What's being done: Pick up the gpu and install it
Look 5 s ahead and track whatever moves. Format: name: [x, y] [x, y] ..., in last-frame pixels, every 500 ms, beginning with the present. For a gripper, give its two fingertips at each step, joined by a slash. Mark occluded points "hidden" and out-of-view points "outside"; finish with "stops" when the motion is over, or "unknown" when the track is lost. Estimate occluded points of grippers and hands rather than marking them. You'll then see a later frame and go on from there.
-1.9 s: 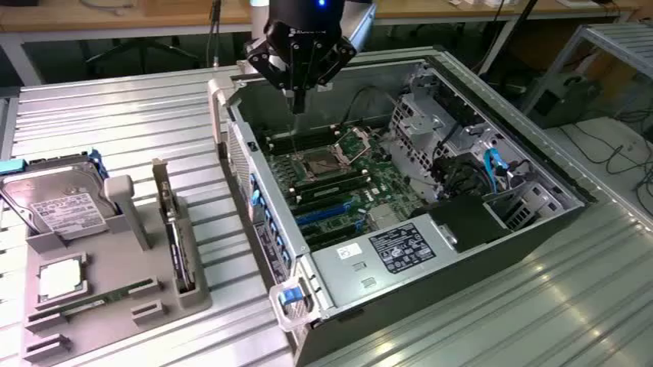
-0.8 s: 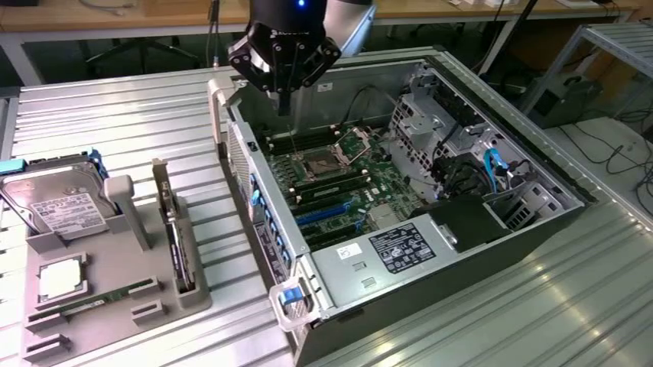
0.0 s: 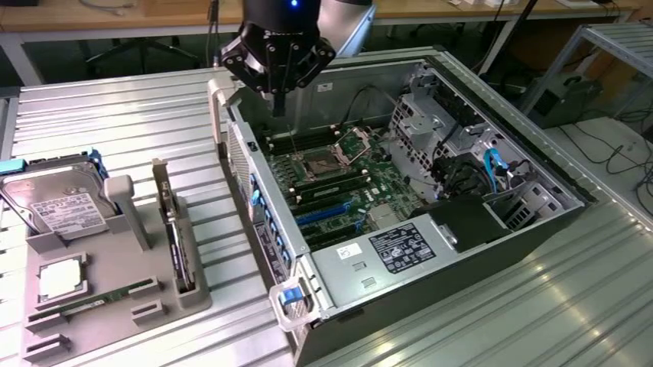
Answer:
gripper: [278, 112]/[277, 112] [274, 113]/[274, 113] [270, 113]/[269, 113] [267, 114]/[266, 114] [263, 114]/[263, 114] [260, 115]/[260, 115] [257, 115]/[257, 115] [254, 116]/[254, 116] [251, 117]/[251, 117] stops

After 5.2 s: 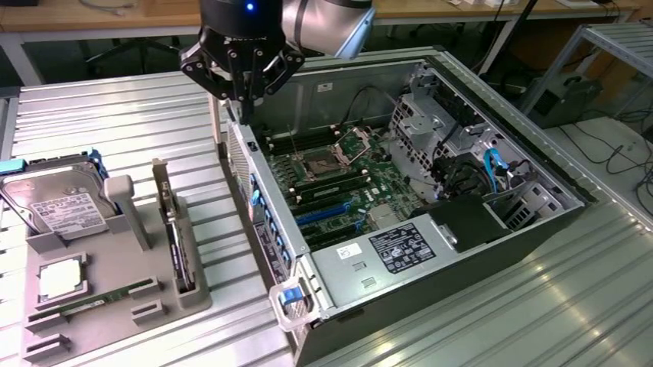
gripper: [248, 120]/[247, 120] [246, 121]/[246, 121] [244, 122]/[244, 122] [242, 124]/[241, 124] [239, 125]/[238, 125] [234, 126]/[234, 126] [230, 127]/[230, 127] [224, 129]/[223, 129] [216, 131]/[215, 131] [208, 132]/[208, 132] [201, 134]/[200, 134]

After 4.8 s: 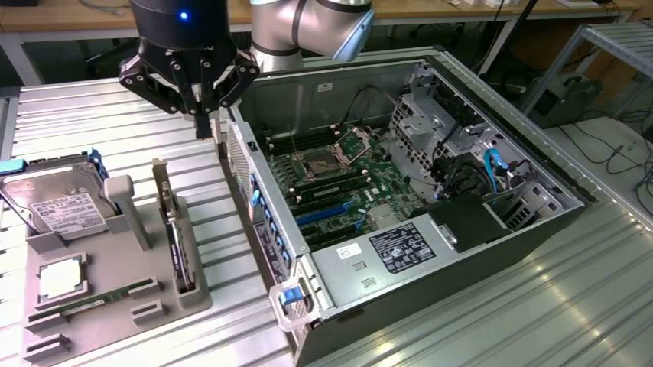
gripper: [203, 133]/[203, 134] [196, 135]/[195, 135] [188, 137]/[187, 137] [179, 138]/[179, 139] [170, 141]/[170, 141] [161, 143]/[161, 143] [152, 145]/[152, 145] [144, 147]/[143, 147] [136, 149]/[135, 149] stops

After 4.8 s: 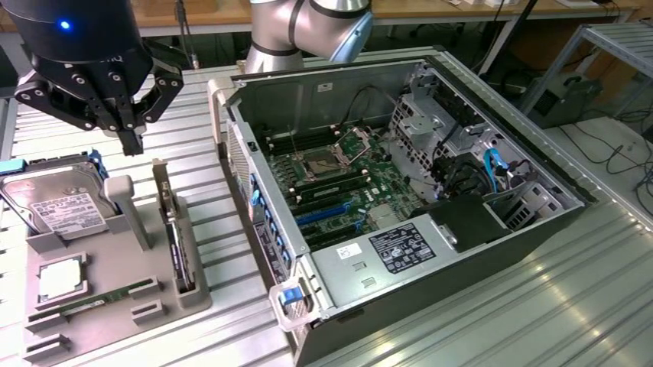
gripper: [136, 149]/[135, 149] [136, 149]/[135, 149] [144, 148]/[127, 151] [155, 146]/[114, 152] [160, 145]/[109, 153] [163, 156]/[113, 165] [164, 161]/[114, 170] [165, 162]/[116, 171] stops

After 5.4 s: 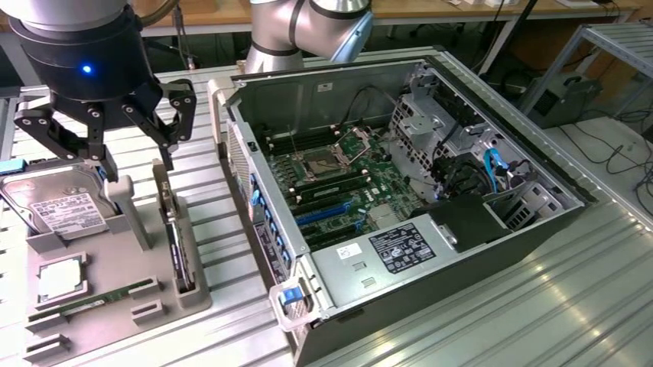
gripper: [167, 166]/[118, 175] [167, 166]/[118, 175] [168, 168]/[119, 178] [169, 174]/[121, 184] [171, 180]/[124, 190] [172, 185]/[126, 195] [174, 191]/[128, 201] [175, 195]/[130, 206] [177, 200]/[132, 210] [178, 206]/[134, 216] [180, 211]/[136, 222]

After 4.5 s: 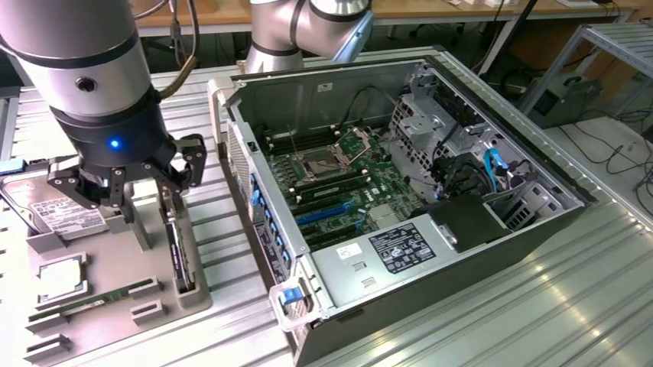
gripper: [178, 206]/[134, 216] [180, 211]/[136, 222] [182, 217]/[139, 228] [183, 222]/[141, 233] [185, 227]/[143, 238] [187, 231]/[146, 242] [188, 235]/[148, 245] [190, 238]/[150, 248] [192, 241]/[153, 251] stops

